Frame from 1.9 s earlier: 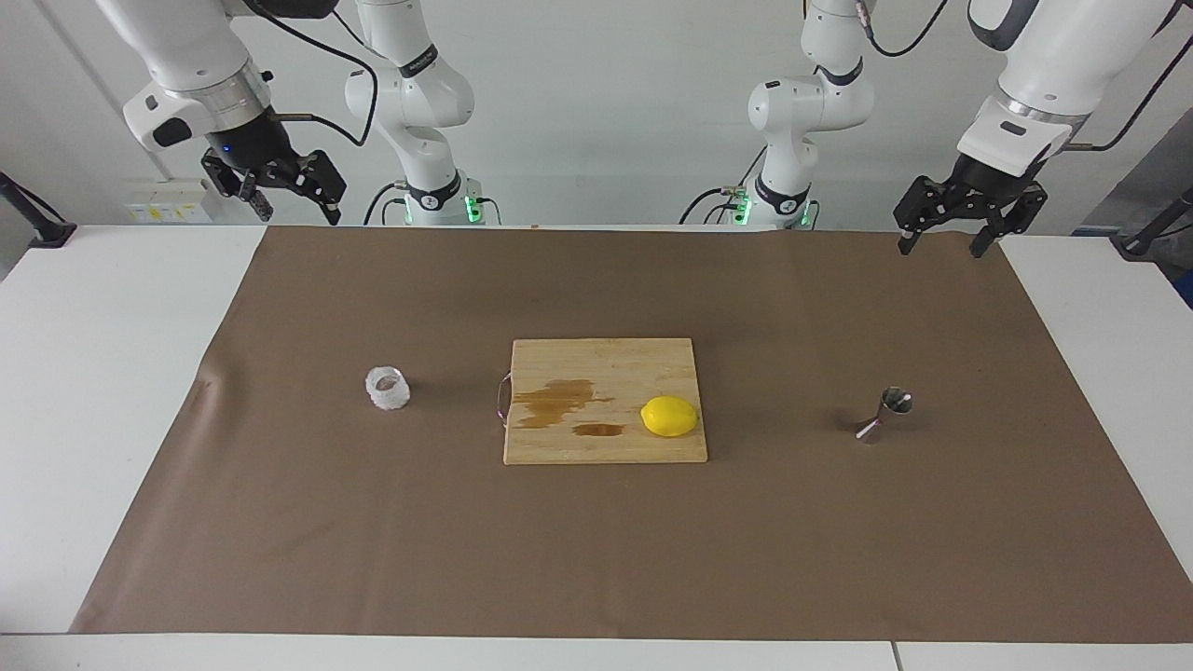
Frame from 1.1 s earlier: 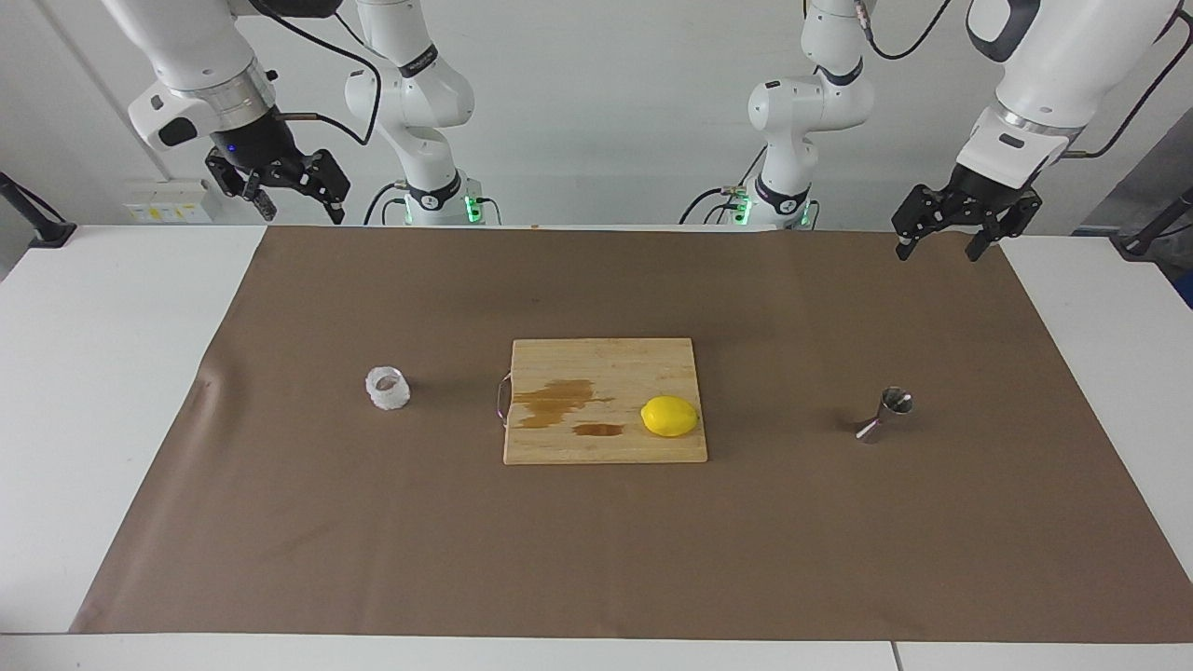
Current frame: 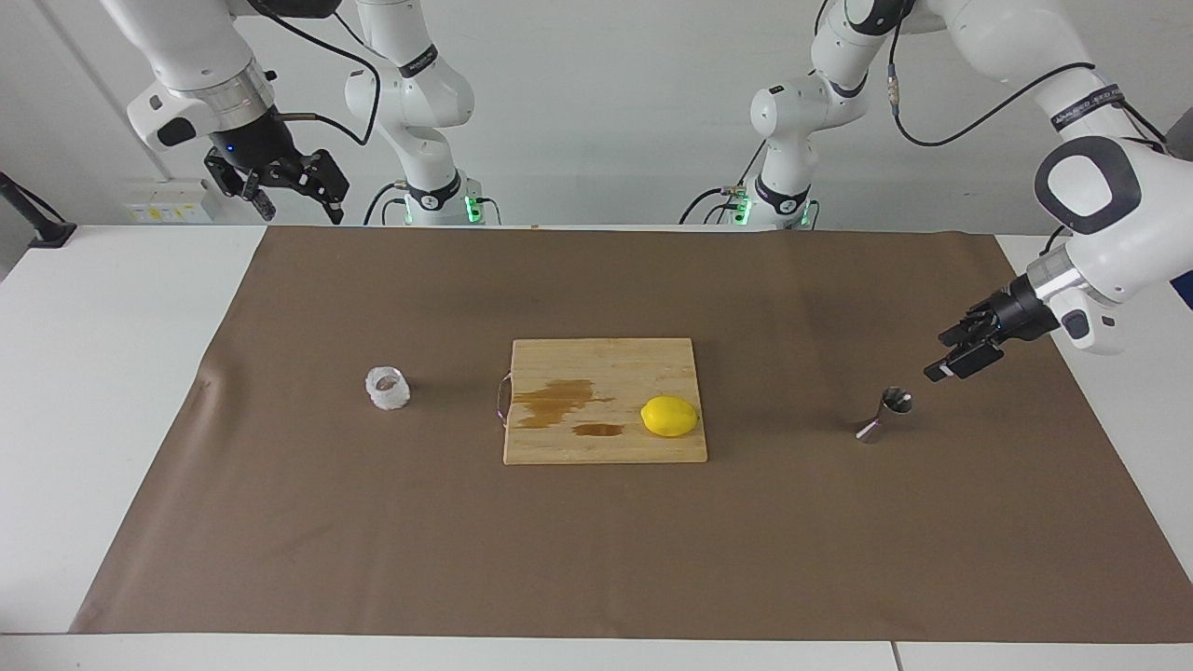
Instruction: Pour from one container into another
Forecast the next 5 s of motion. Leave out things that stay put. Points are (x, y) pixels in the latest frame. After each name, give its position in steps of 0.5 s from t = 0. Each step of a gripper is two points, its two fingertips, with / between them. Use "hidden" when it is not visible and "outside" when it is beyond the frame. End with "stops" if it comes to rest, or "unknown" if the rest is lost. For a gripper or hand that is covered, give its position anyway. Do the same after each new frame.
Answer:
metal jigger: (884, 414) (884, 414) (884, 414) (884, 414) (884, 414) (884, 414) (883, 414) (882, 414) (882, 412) (884, 404) (842, 392)
robot's left gripper: (934, 377)/(945, 345) (942, 417)/(926, 376) (930, 430)/(900, 386) (922, 429)/(888, 383) (918, 427)/(885, 382) (916, 426)/(883, 380) (910, 424)/(880, 382) (900, 420)/(879, 390) (897, 417)/(880, 393) (901, 409)/(885, 384) (869, 400)/(855, 373)

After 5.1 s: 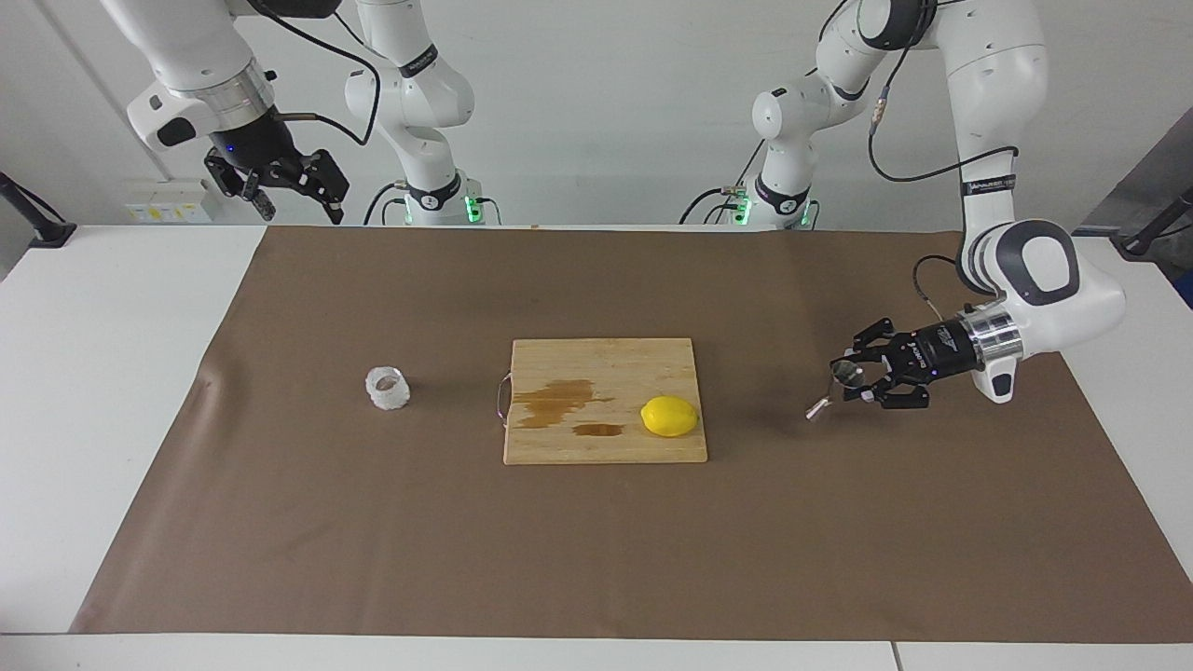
metal jigger: (831, 390) (746, 382) (666, 378) (606, 374) (585, 373) (582, 371) (572, 364) stops
robot's left gripper: (854, 398)/(841, 371) (758, 385)/(749, 358) (672, 383)/(664, 356) (613, 381)/(603, 355) (589, 377)/(577, 353) (580, 373)/(570, 350) (572, 369)/(562, 346) (570, 369)/(560, 346) (580, 376)/(563, 339) (587, 380)/(569, 339) (593, 378)/(579, 339)

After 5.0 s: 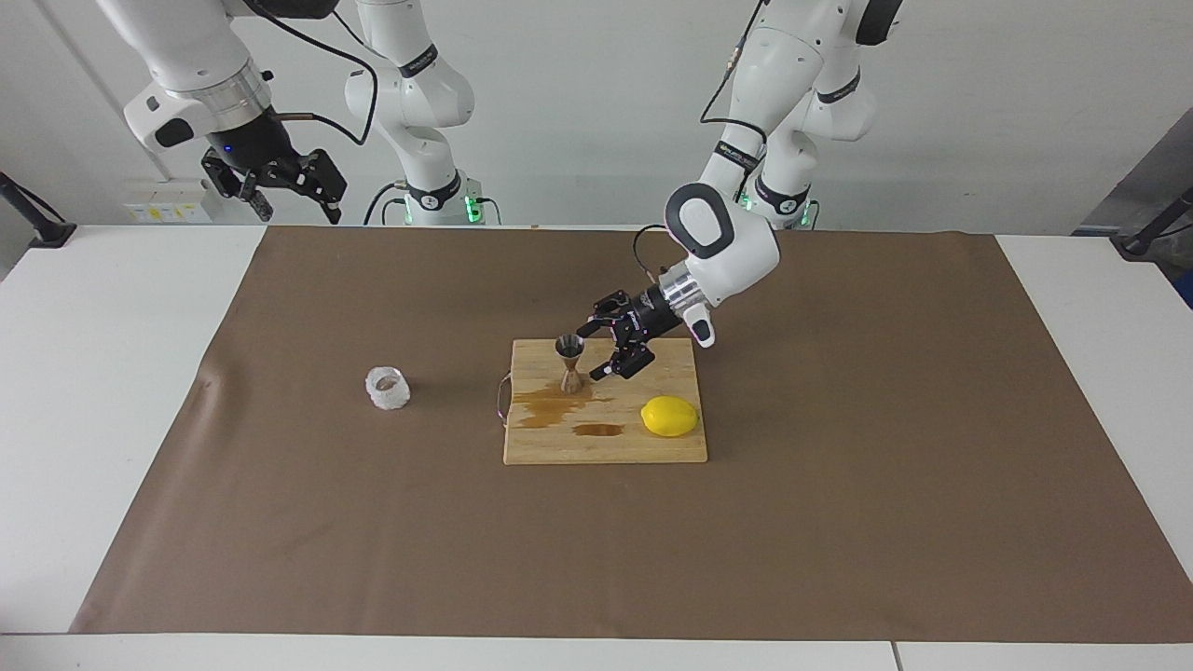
robot's left gripper: (593, 378)/(580, 339) (618, 375)/(613, 335) (683, 374)/(687, 338) (785, 376)/(801, 344) (859, 361)/(898, 342) (914, 321)/(968, 310) (923, 283)/(982, 274) (915, 261)/(977, 257) stops
robot's right gripper: (271, 216)/(335, 218) (269, 232)/(336, 220) (253, 269)/(319, 240) (237, 303)/(288, 265) (277, 356)/(311, 310) (313, 386)/(340, 341) (353, 399)/(374, 354) (369, 408)/(387, 364) (387, 413)/(403, 369) (384, 417)/(401, 373) (391, 412)/(401, 386)

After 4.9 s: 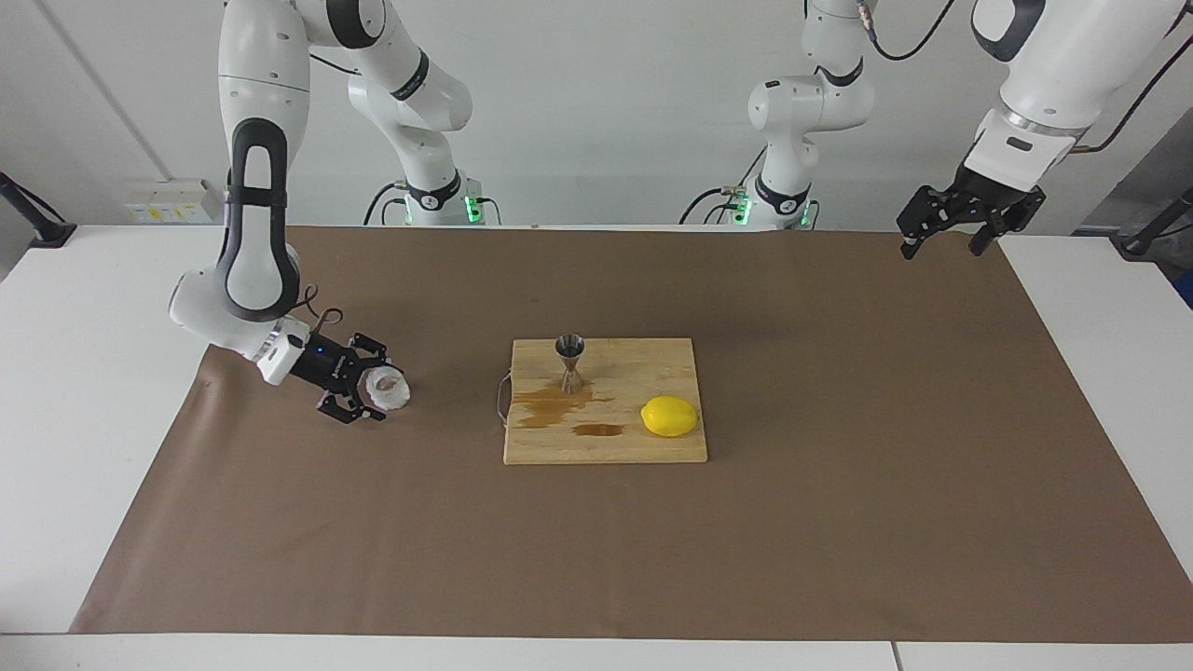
small clear glass cup: (388, 388) (388, 390) (398, 386) (416, 377) (438, 359) (465, 335) (490, 328) (517, 333) (537, 336) stops
robot's right gripper: (389, 414)/(401, 383) (393, 410)/(402, 387) (400, 409)/(409, 386) (426, 396)/(435, 371) (438, 385)/(446, 360) (467, 352)/(473, 327) (488, 352)/(493, 326) (515, 357)/(521, 333) (535, 360)/(541, 336) (535, 362)/(538, 339) (526, 364)/(530, 342)

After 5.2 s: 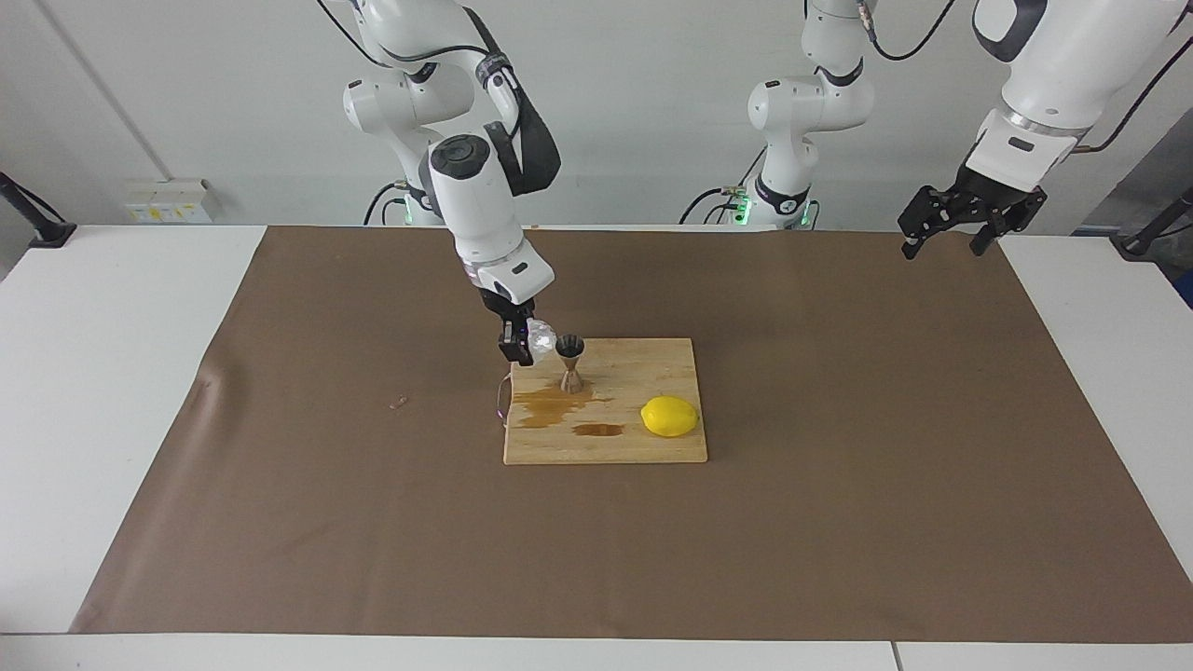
small clear glass cup: (537, 337) (541, 337) (542, 337) (541, 337) (542, 337) (542, 337) (542, 337) (546, 334) (550, 328) (506, 334) (432, 347)
robot's right gripper: (528, 364)/(531, 342) (531, 363)/(534, 341) (530, 363)/(533, 342) (532, 360)/(535, 340) (533, 360)/(536, 339) (533, 360)/(536, 339) (533, 360)/(535, 340) (536, 358)/(541, 338) (536, 353)/(542, 332) (499, 358)/(509, 335) (418, 373)/(430, 348)

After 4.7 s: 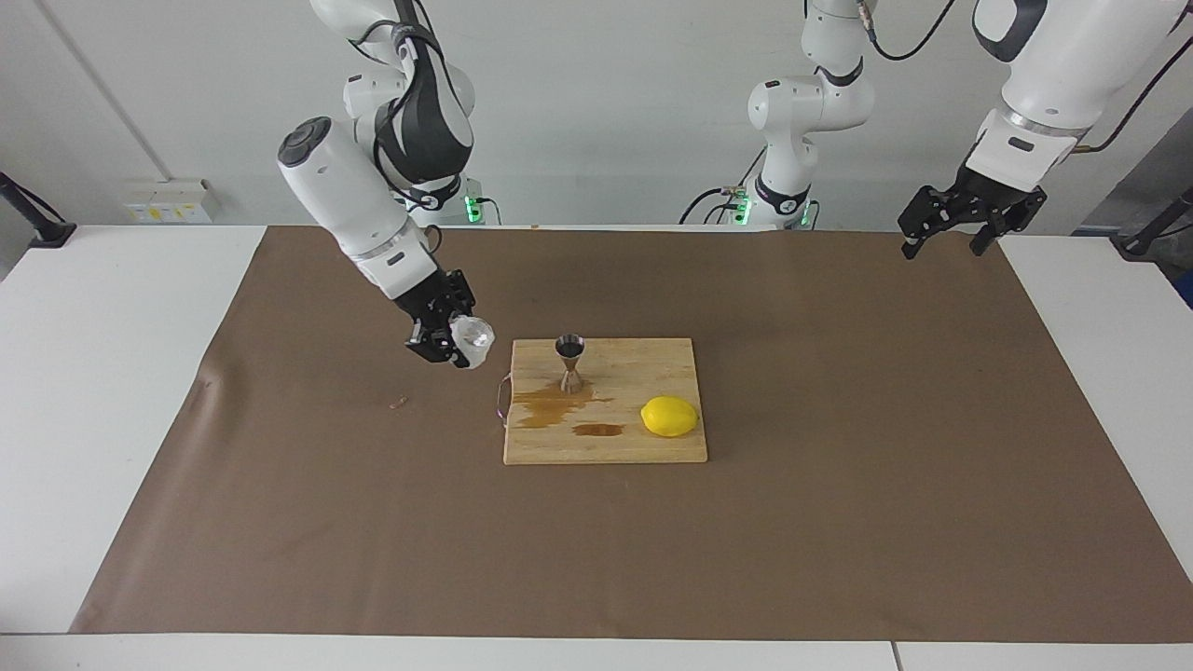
small clear glass cup: (470, 339) (401, 354) (397, 373) (394, 391) (397, 401) stops
robot's right gripper: (465, 365)/(476, 341) (394, 383)/(406, 359) (392, 410)/(405, 387) (400, 417)/(412, 396) (394, 425)/(414, 388) (392, 406)/(416, 363) (351, 360)/(391, 318) (304, 312)/(361, 287) (291, 259)/(349, 259) (254, 251)/(317, 257) (253, 249)/(316, 255)

